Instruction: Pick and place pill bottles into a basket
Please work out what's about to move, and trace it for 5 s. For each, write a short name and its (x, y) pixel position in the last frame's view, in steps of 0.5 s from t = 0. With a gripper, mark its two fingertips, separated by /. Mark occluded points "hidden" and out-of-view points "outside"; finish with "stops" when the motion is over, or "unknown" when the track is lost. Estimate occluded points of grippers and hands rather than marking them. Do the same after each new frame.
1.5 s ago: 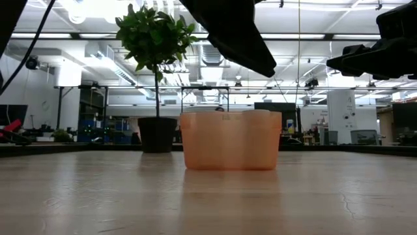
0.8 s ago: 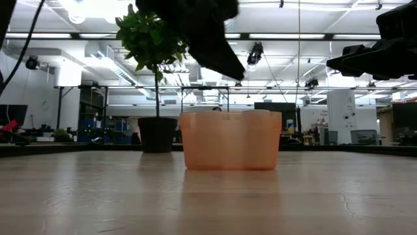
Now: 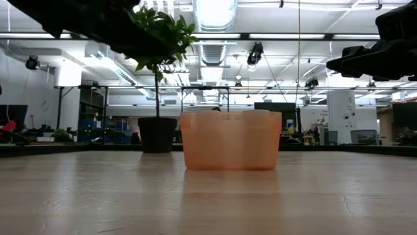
robot's left gripper: (169, 47)/(163, 41) (150, 19)/(145, 10) (138, 17)/(132, 8) (112, 9)/outside (105, 29)/(96, 21) (107, 52)/(97, 48) (105, 62)/(94, 61) (106, 67)/(95, 67) stops

